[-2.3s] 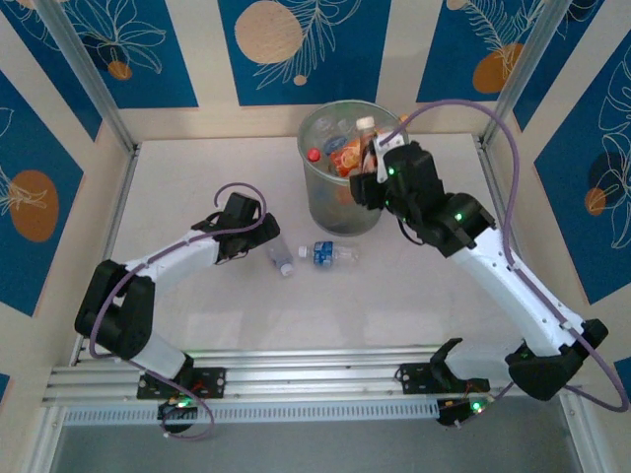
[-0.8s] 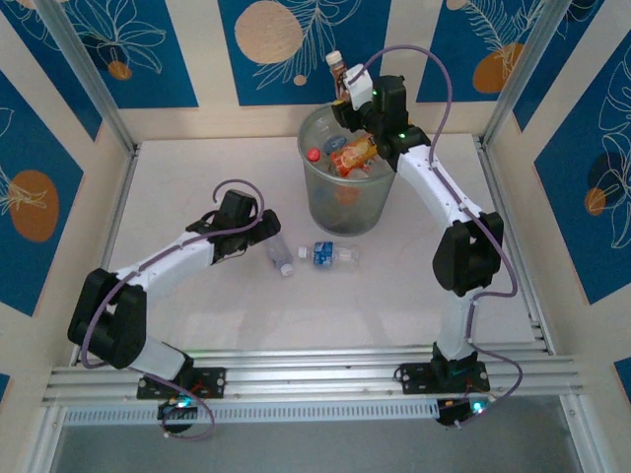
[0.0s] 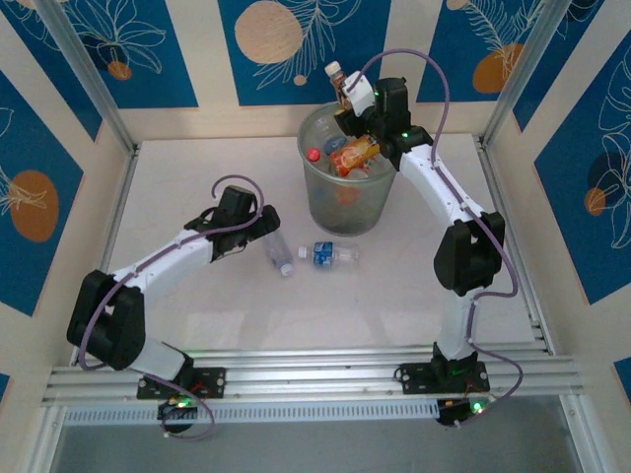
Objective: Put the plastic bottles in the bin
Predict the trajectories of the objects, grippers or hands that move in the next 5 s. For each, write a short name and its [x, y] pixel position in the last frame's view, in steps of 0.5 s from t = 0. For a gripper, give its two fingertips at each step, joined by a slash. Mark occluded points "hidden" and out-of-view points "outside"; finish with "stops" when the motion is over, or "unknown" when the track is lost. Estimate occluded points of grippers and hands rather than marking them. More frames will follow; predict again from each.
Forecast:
brown-label bottle: [345, 93] [349, 99] [352, 106] [353, 109] [353, 111] [351, 112] [352, 117] [354, 124] [359, 126] [361, 123] [364, 124]
robot's left gripper: [241, 233]/[270, 219] [239, 232]/[269, 218] [236, 229]/[267, 216] [233, 225]/[265, 212] [233, 224]/[265, 212] [233, 224]/[265, 212] [232, 224]/[264, 212] [230, 222]/[262, 210] [230, 220]/[263, 208] [242, 233]/[272, 221] [253, 244]/[280, 234]
robot's right gripper: [341, 112]/[360, 98] [342, 115]/[363, 97] [343, 110]/[363, 95] [333, 80]/[359, 71] [330, 96]/[355, 91] [327, 100]/[350, 94] [329, 109]/[350, 101] [332, 119]/[352, 111] [320, 110]/[353, 96] [349, 122]/[390, 111] [373, 176]/[415, 172]

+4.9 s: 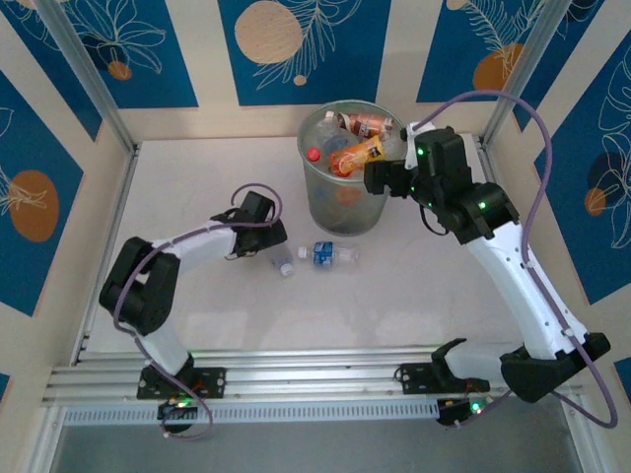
brown-label bottle: [364, 124] [364, 124] [364, 124] [364, 124] [364, 124] [364, 124] [363, 122] [354, 115] [354, 112] stops
clear bottle with pale purple label: [277, 248] [274, 248] [269, 217] [298, 155] [348, 124] [395, 120] [395, 121] [390, 130] [390, 138] [389, 145] [387, 150]
robot's left gripper: [251, 245]/[278, 235] [262, 240]/[281, 233] [253, 206]/[269, 202] [285, 135]/[302, 136] [367, 100]/[383, 109] [398, 109]/[414, 121] [398, 112]/[413, 124] [391, 123]/[405, 133] [381, 123]/[410, 143] [375, 109]/[407, 128] [301, 130]/[343, 138]
robot's right gripper: [373, 168]/[415, 164] [374, 196]/[416, 194] [407, 204]/[450, 213] [425, 193]/[466, 209] [433, 193]/[472, 213] [436, 197]/[475, 216] [431, 200]/[470, 219] [431, 201]/[469, 220] [430, 200]/[467, 219] [425, 170]/[459, 185] [413, 129]/[442, 139]

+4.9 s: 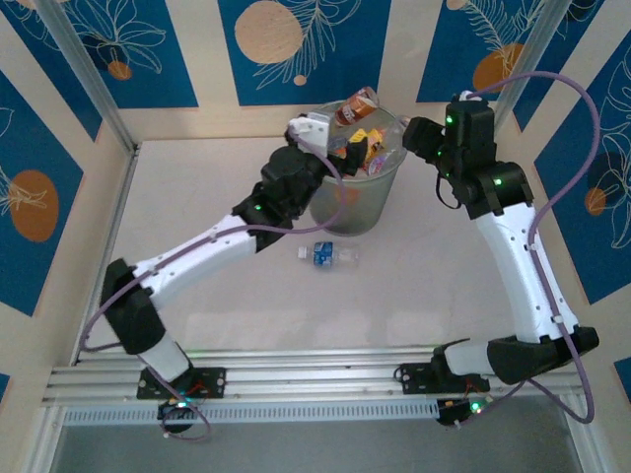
clear bottle with pale purple label: [387, 149] [387, 153] [383, 155] [379, 157] [374, 159] [369, 161] [367, 164] stops
robot's left gripper: [317, 120]/[359, 131] [275, 189]/[314, 194] [260, 218]/[297, 220] [259, 223]/[296, 224] [260, 225]/[297, 225] [260, 226]/[297, 225] [259, 250]/[293, 243] [237, 243]/[268, 230] [224, 237]/[256, 222] [217, 240]/[248, 225] [214, 240]/[246, 224]
robot's right gripper: [416, 128]/[446, 140] [414, 121]/[443, 137] [407, 111]/[433, 129] [408, 126]/[430, 139] [380, 147]/[406, 150] [390, 150]/[416, 153] [376, 154]/[410, 156] [334, 253]/[367, 231] [321, 275]/[342, 246] [321, 270]/[337, 241] [322, 273]/[333, 251]

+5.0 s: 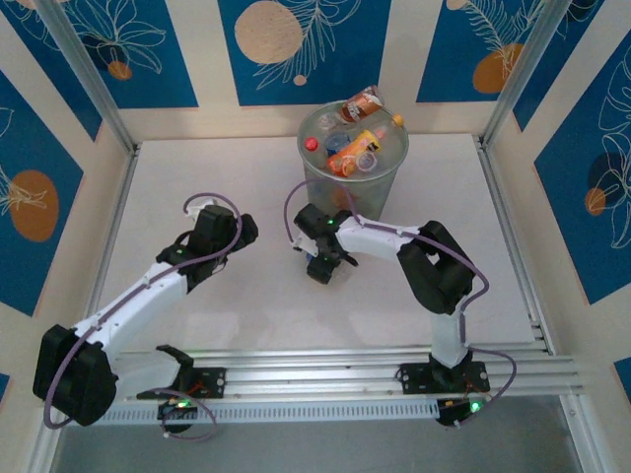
blue-label water bottle: [323, 258] [318, 229] [314, 200] [352, 121] [345, 124] [343, 128] [345, 134] [347, 139] stops
robot's left gripper: [214, 240]/[246, 224] [212, 238]/[244, 222] [212, 230]/[245, 216] [225, 211]/[258, 200] [229, 201]/[262, 191] stops
robot's right gripper: [322, 274]/[334, 251] [313, 269]/[320, 256] [307, 209]/[320, 196] [340, 128]/[358, 129] [334, 120]/[352, 124] [334, 129]/[354, 135] [327, 128]/[359, 142] [346, 117]/[376, 126] [335, 130]/[356, 131] [335, 133]/[356, 133] [349, 91]/[374, 93]

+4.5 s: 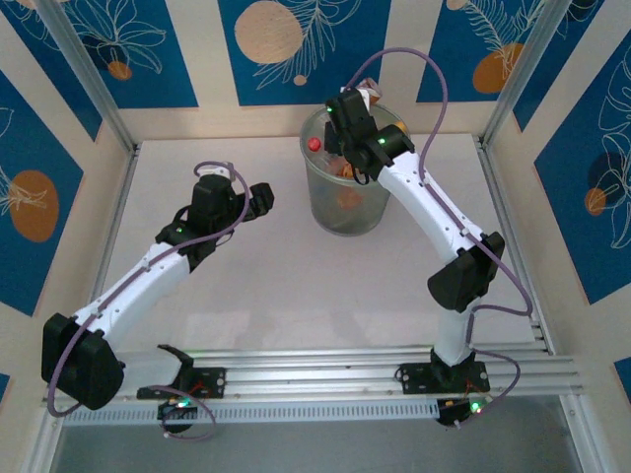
robot's left gripper: [232, 200]/[264, 190] [232, 199]/[264, 189] [230, 198]/[263, 189] [229, 198]/[263, 189] [229, 198]/[263, 189] [229, 198]/[263, 189] [228, 198]/[262, 189] [200, 191]/[238, 183] [163, 226]/[203, 219] [163, 232]/[200, 226] [178, 233]/[212, 231]
robot's right gripper: [335, 133]/[356, 133] [350, 90]/[375, 92] [360, 78]/[385, 80] [370, 81]/[393, 84] [370, 89]/[394, 92] [373, 95]/[396, 97] [370, 86]/[403, 90] [375, 117]/[419, 120] [406, 224]/[446, 231] [421, 227]/[457, 235] [411, 224]/[445, 227]

